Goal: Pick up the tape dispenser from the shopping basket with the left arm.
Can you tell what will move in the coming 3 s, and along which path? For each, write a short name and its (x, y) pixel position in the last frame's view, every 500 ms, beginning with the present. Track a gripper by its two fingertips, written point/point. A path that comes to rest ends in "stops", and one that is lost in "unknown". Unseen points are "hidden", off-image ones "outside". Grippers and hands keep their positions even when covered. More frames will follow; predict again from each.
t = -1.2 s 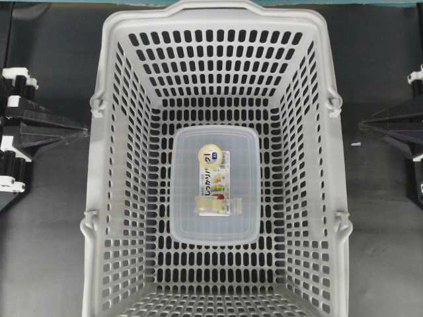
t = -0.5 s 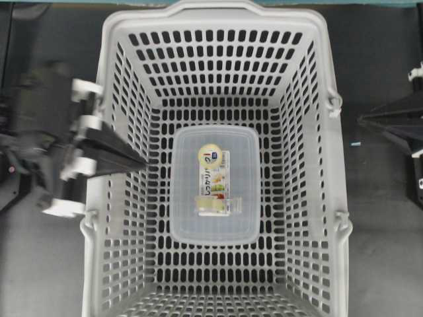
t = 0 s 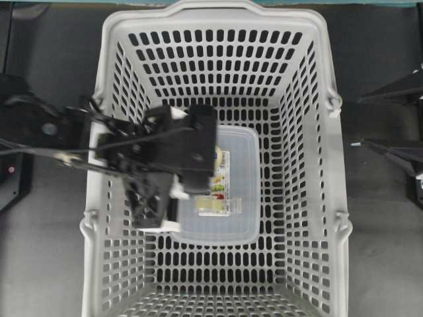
clear tape dispenser with yellowish tape: (218, 205) (218, 205) (222, 200) (227, 190) (227, 185) (227, 180) (227, 178)
left gripper: (193, 147)/(189, 206) (216, 167)/(215, 221) (217, 181)/(216, 211) (219, 182)/(219, 198) (219, 176)/(218, 193) (218, 171)/(217, 188) (218, 168)/(217, 186)
right gripper: (358, 100)/(362, 142) (365, 99)/(369, 140) (369, 100)/(374, 141) (371, 100)/(376, 141) stops

